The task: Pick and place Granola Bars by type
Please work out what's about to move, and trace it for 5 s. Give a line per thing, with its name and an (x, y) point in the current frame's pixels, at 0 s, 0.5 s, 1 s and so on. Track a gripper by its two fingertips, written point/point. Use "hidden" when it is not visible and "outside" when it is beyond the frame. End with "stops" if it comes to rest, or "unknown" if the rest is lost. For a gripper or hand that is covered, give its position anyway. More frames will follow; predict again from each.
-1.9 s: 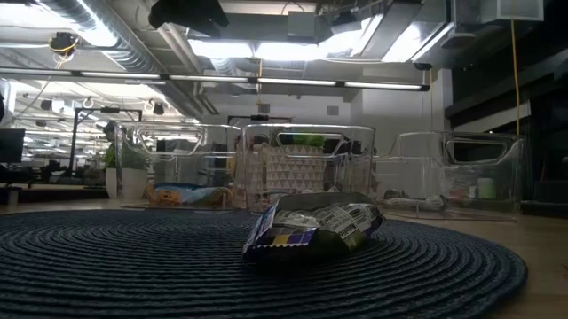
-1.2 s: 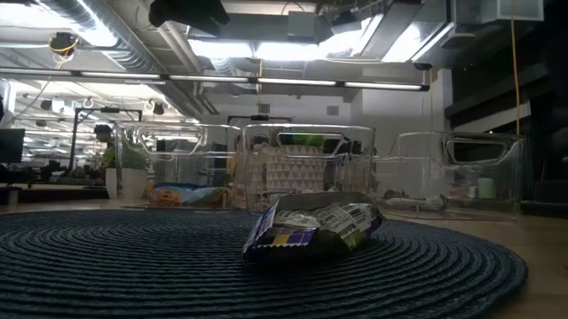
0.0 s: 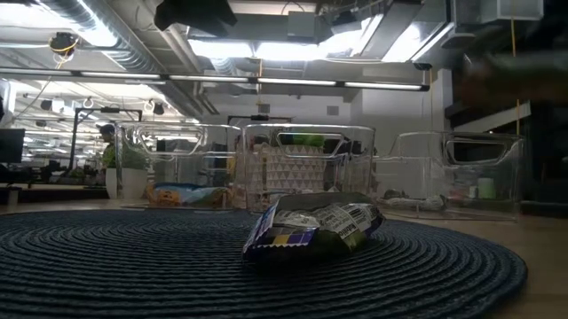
red granola bar: (517, 78) (519, 15) hidden hidden hidden hidden hidden hidden hidden hidden hidden
robot's left gripper: (228, 36)/(236, 25) (252, 5)/outside outside outside outside outside outside outside outside outside outside
robot's right gripper: outside outside outside outside outside outside outside outside outside outside/(366, 11) outside/(420, 4)

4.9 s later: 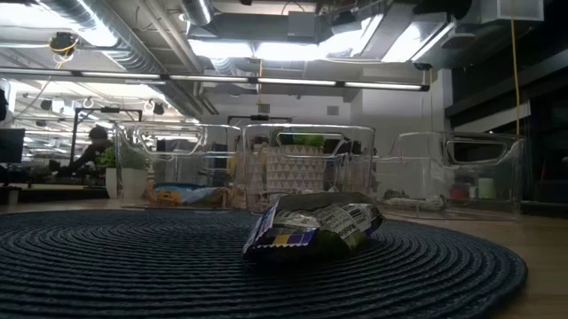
red granola bar: hidden (296, 12) (295, 57) (288, 123) (277, 167) (270, 183) (271, 189) (274, 194) (277, 200) stops
robot's left gripper: outside outside (299, 51)/(299, 50) (297, 118)/(298, 118) (292, 149)/(292, 149) (279, 175)/(280, 174) (277, 172)/(287, 167) (322, 107)/(331, 97) (361, 31)/(367, 15) (346, 28)/(349, 7) (315, 89)/(324, 65)
robot's right gripper: outside/(415, 10) outside outside outside/(423, 1) (424, 3)/(421, 16) outside/(417, 9) outside/(417, 9) outside/(417, 10) outside/(417, 1) outside outside

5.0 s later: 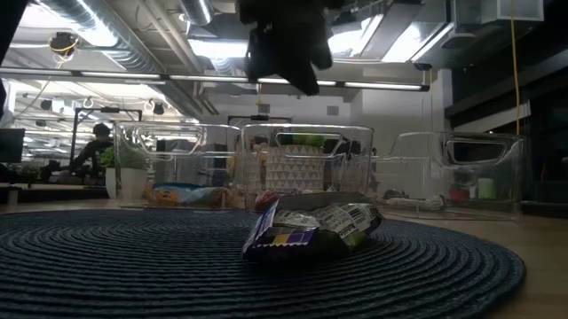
green and purple granola bar: (312, 229) (303, 226) (293, 223) (291, 222) (286, 222) (275, 219) (332, 152) (375, 39) hidden hidden hidden
robot's left gripper: (315, 89)/(324, 65) (335, 131)/(368, 95) (350, 220)/(390, 211) (350, 184)/(383, 173) (338, 214)/(368, 210) (328, 220)/(338, 220) (398, 146)/(399, 146) (407, 21)/(408, 20) outside outside outside

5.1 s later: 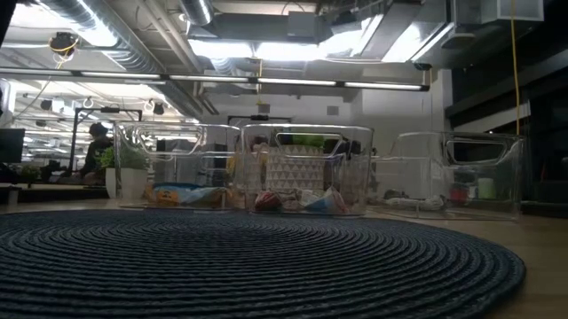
green and purple granola bar: hidden hidden hidden hidden hidden hidden (450, 18) (434, 59) (424, 132) (420, 161) (417, 190)
robot's right gripper: outside outside outside outside outside outside (445, 6)/(443, 8) (434, 59)/(433, 61) (429, 134)/(428, 136) (431, 171)/(429, 173) (432, 166)/(429, 170)

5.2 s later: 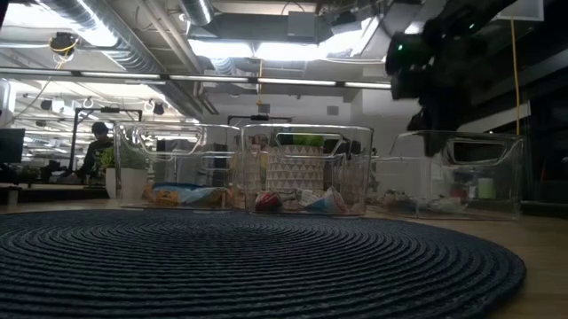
robot's right gripper: (438, 151)/(434, 156) (490, 44)/(475, 54) outside outside outside outside outside outside outside outside outside

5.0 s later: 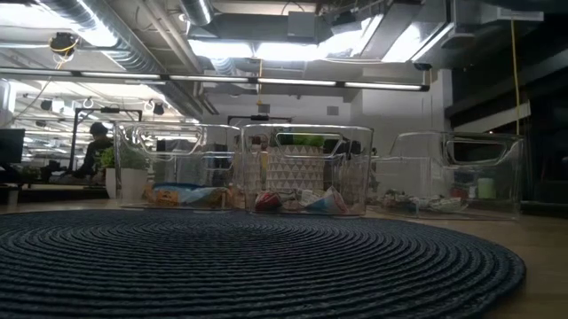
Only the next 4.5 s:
red and white granola bar: hidden (439, 6) (397, 32) (367, 45) (341, 52) (325, 56) (323, 58) (320, 61) (315, 87) (306, 162)
robot's left gripper: outside outside outside outside outside outside outside (150, 57)/(150, 57) (150, 79)/(150, 78) (150, 79)/(150, 78)
robot's right gripper: outside outside (434, 47)/(432, 47) (403, 62)/(402, 62) (367, 72)/(366, 73) (346, 70)/(346, 70) (344, 70)/(344, 71) (343, 76)/(343, 76) (343, 90)/(343, 91) (338, 116)/(336, 119)

